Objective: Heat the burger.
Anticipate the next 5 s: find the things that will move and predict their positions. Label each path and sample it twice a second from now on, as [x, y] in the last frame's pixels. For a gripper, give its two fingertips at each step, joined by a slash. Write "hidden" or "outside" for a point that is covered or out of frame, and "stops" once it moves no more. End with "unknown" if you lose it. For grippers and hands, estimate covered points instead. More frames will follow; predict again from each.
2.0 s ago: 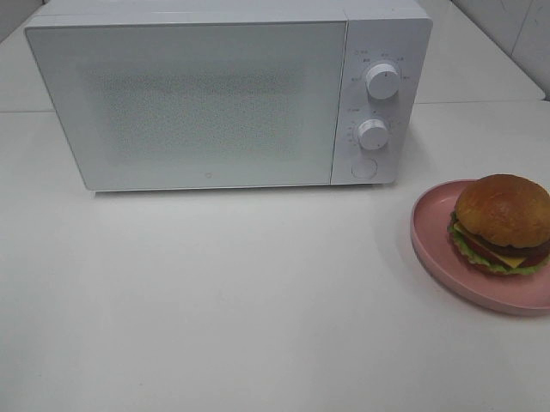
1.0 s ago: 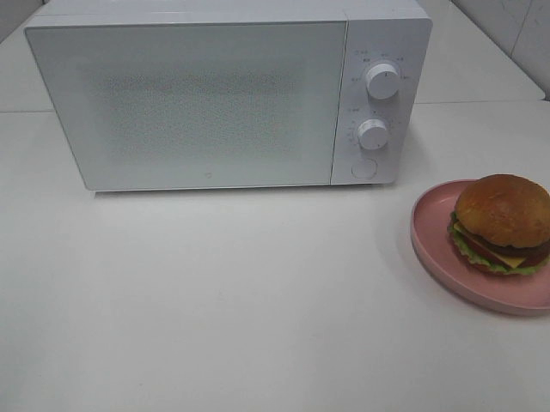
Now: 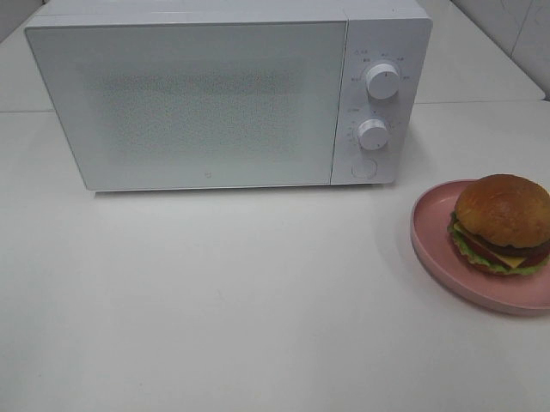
black robot gripper: outside outside outside outside outside outside outside [342, 110]/[345, 105] [321, 130]/[325, 125] [306, 166]/[310, 161] [305, 151]/[307, 147]

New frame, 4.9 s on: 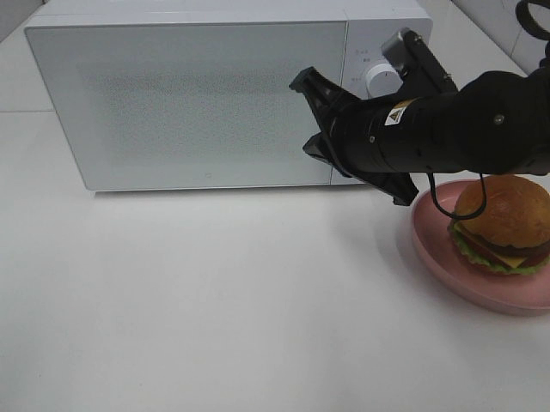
black robot gripper: [304, 150]/[307, 146] [309, 160]/[312, 156] [317, 171]/[320, 167] [328, 171]/[330, 167] [360, 177]/[362, 173] [363, 173]/[364, 169] [362, 175]/[363, 171] [354, 175]/[356, 171] [355, 174]/[357, 170] [364, 168]/[366, 164] [362, 169]/[363, 165]

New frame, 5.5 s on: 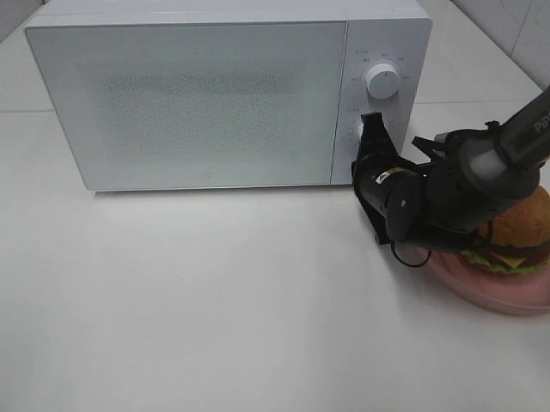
white microwave door: [196, 105] [185, 126] [170, 154] [141, 179] [129, 189] stops
black robot gripper: [359, 170]/[361, 167] [359, 169]/[361, 166] [358, 168]/[360, 165] [350, 164]/[351, 160] [325, 163]/[327, 158] [289, 169]/[291, 164] [273, 193]/[274, 186] [312, 204]/[315, 198] [332, 208]/[347, 202] [352, 211]/[379, 205] [345, 223]/[414, 210]

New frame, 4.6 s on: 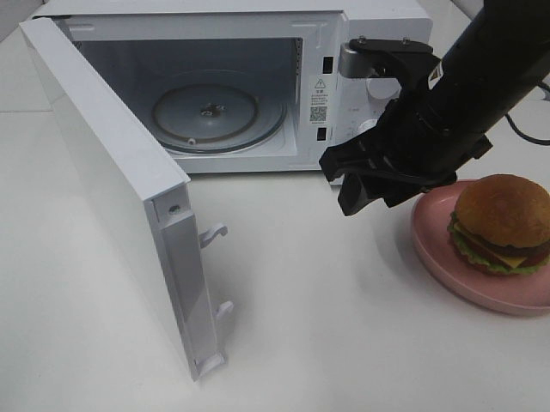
pink plate: [495, 247] [495, 247] [495, 247] [495, 247] [495, 247] [495, 247] [495, 247] [495, 247] [494, 247] [490, 244] [489, 235]
burger: [502, 224] [502, 224] [502, 224] [502, 224] [502, 224] [502, 224] [502, 224] [502, 224] [501, 224] [495, 221] [490, 212]
black robot gripper: [346, 215]/[389, 206] [350, 228]/[418, 215] [373, 249]/[436, 234] [384, 251]/[447, 231] [389, 261]/[450, 234] [382, 279]/[441, 248] [378, 279]/[429, 247] [384, 276]/[428, 249] [393, 275]/[427, 253] [411, 269]/[425, 256] [421, 268]/[431, 254]

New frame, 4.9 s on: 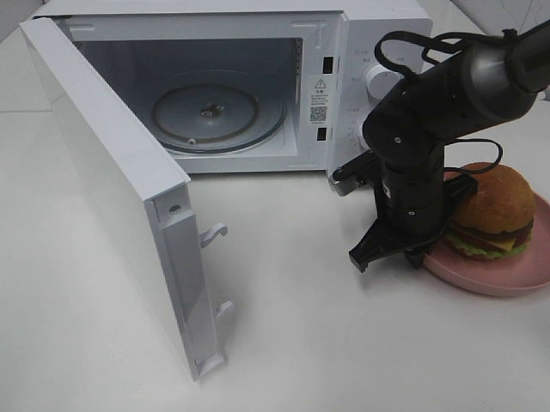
pink plate: [486, 233] [501, 239] [520, 246] [462, 233] [407, 242] [352, 251] [330, 229] [309, 207] [284, 184] [253, 182] [261, 154]
burger: [486, 211] [503, 215] [524, 221] [464, 213] [405, 222] [346, 232] [328, 210] [309, 189] [287, 166] [255, 166] [265, 138]
black robot gripper: [417, 267]/[428, 252] [436, 272]/[445, 258] [456, 288]/[465, 274] [437, 280]/[443, 264] [414, 288]/[416, 270] [391, 296]/[389, 275] [375, 273]/[374, 252] [358, 250]/[358, 229] [335, 225]/[336, 204] [302, 223]/[303, 203] [309, 191]/[310, 173]

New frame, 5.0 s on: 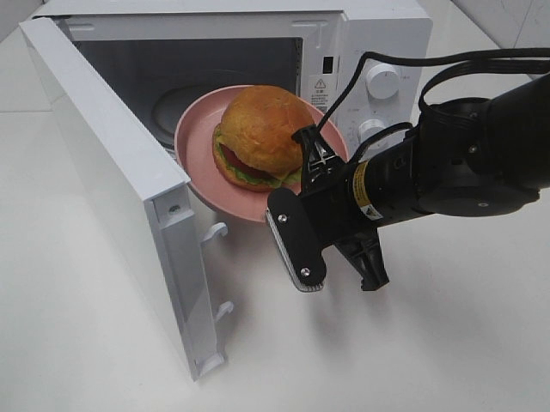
pink plate: [261, 154] [241, 140] [226, 131] [221, 121] [221, 117] stops
burger: [265, 138] [245, 125] [231, 118] [226, 106] [225, 101] [226, 98] [228, 93] [226, 94] [223, 97] stops
black robot gripper: [309, 191]/[310, 173] [289, 176]/[290, 158] [271, 166]/[272, 149] [256, 155]/[257, 139] [252, 151]/[254, 136] [253, 150]/[254, 135] [247, 148]/[249, 133] [244, 150]/[246, 135] [244, 155]/[253, 139] [245, 161]/[267, 140] [247, 167]/[280, 142]

